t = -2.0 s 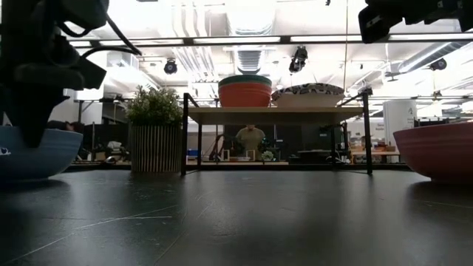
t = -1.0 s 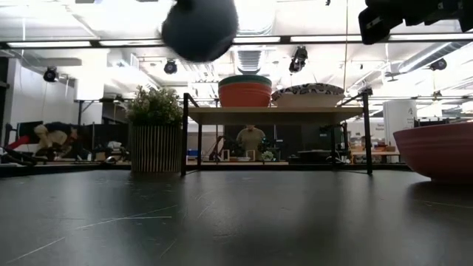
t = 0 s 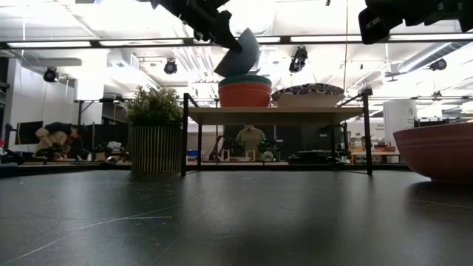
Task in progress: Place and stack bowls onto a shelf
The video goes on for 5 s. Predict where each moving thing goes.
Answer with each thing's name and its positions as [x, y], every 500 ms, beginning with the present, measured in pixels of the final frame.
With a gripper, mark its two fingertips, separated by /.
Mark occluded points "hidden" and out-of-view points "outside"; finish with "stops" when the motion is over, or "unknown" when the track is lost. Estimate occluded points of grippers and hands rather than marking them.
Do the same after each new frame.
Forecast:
blue bowl: [238, 54] [241, 70] [242, 72] [242, 74] [242, 75] [242, 77] [242, 80] stops
left gripper: [241, 51]/[239, 48] [243, 54]/[244, 52] [228, 28]/[232, 23] [216, 17]/[220, 12] [206, 10]/[208, 6] [200, 7]/[202, 3] [200, 9]/[202, 5] [200, 11]/[202, 6] [200, 11]/[202, 6] [200, 11]/[202, 6] [196, 21]/[198, 12]
right gripper: outside outside [335, 27]/[336, 23] [306, 37]/[307, 34] [269, 50]/[271, 47] [249, 60]/[251, 58] [253, 68]/[254, 65] [255, 72]/[257, 70] [254, 70]/[255, 68] [251, 73]/[252, 71] [260, 42]/[262, 40]

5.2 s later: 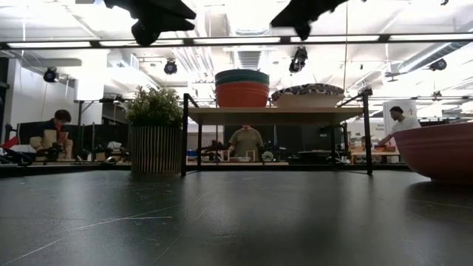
white plate with patterned rim: hidden hidden hidden hidden hidden hidden hidden [466, 123] [304, 27] [295, 50] [299, 64]
left gripper: [194, 28]/[196, 16] [177, 52]/[180, 41] [178, 53]/[181, 42] [178, 54]/[182, 44] [182, 65]/[186, 56] [183, 69]/[186, 61] [183, 68]/[187, 60] [191, 58]/[195, 49] stops
right gripper: [271, 25]/[272, 23] [338, 22]/[341, 19] outside outside outside outside outside [452, 102]/[457, 98] [307, 15]/[310, 11] [313, 45]/[316, 42] [314, 61]/[317, 58]

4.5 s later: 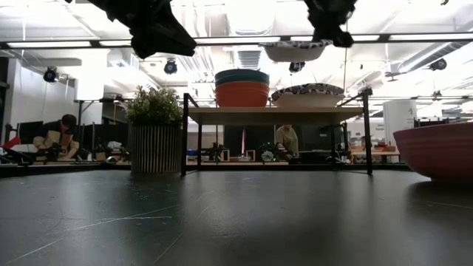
white plate with patterned rim: [295, 50] [299, 64] [303, 78] [305, 86] [307, 93] stops
right gripper: [313, 45]/[316, 42] [314, 61]/[317, 58] [316, 77]/[318, 75] [312, 75]/[312, 72] [309, 72]/[306, 69] [305, 87]/[303, 84] [307, 89]/[305, 86] [316, 66]/[315, 63] [324, 42]/[325, 40] [333, 18]/[336, 16] [333, 21]/[335, 19]

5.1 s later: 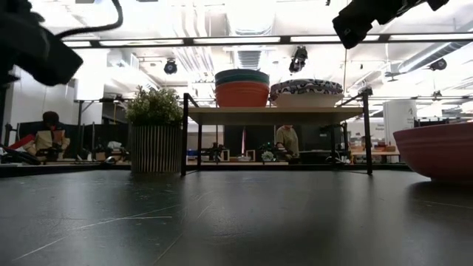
white plate with patterned rim: hidden [2, 146] [145, 61] [257, 9] [289, 13] [294, 35] [299, 55] [305, 67] [306, 74] stops
left gripper: outside outside outside outside [293, 3]/[290, 1] [297, 27]/[295, 24] [300, 45]/[300, 42] [301, 49]/[303, 46] [275, 39]/[280, 35] [240, 35]/[247, 28] [224, 26]/[229, 14]
right gripper: [333, 21]/[336, 19] [338, 21]/[341, 18] outside outside outside outside outside outside [358, 4]/[358, 1] [337, 11]/[338, 7] [323, 21]/[322, 16]

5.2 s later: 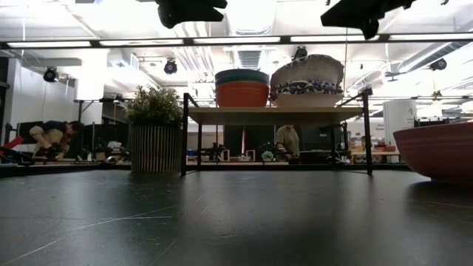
pink bowl: [452, 152] [452, 152] [452, 152] [452, 152] [452, 152] [452, 152] [448, 150] [372, 90] [284, 25] [260, 45] [253, 59]
left gripper: [222, 19]/[226, 6] [223, 22]/[227, 8] [218, 33]/[221, 20] [205, 53]/[209, 42] [202, 57]/[205, 48] [198, 62]/[201, 54] [197, 63]/[200, 55] [197, 52]/[199, 46] [199, 23]/[203, 16] [199, 30]/[205, 25] [199, 34]/[205, 30]
right gripper: [322, 24]/[321, 18] [316, 51]/[315, 47] [311, 58]/[310, 53] [335, 51]/[335, 44] [412, 95]/[417, 93] [419, 122]/[425, 120] [426, 142]/[430, 138] [364, 67]/[367, 64] outside [254, 47]/[257, 44] [251, 55]/[254, 52]

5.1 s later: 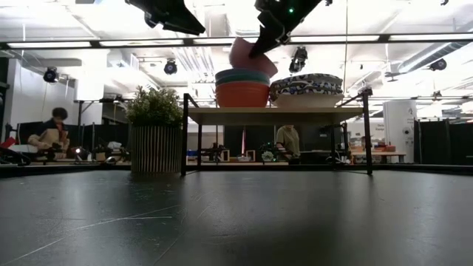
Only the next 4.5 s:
pink bowl: [252, 61] [251, 62] [250, 64] [245, 66] [245, 66] [245, 67] [245, 71] [245, 74] stops
left gripper: [199, 35]/[205, 30] [199, 35]/[205, 30] [199, 35]/[205, 30] [199, 35]/[205, 30] [199, 35]/[205, 30] [198, 36]/[205, 31] [197, 38]/[204, 33] [196, 41]/[202, 35] [194, 55]/[200, 49] [197, 43]/[204, 38]
right gripper: [251, 57]/[253, 54] [249, 55]/[252, 53] [247, 54]/[250, 52] [245, 44]/[248, 42] [239, 29]/[240, 26] [225, 41]/[226, 38] [223, 44]/[224, 41] [221, 47]/[222, 44] [248, 62]/[250, 60] [261, 43]/[262, 40]

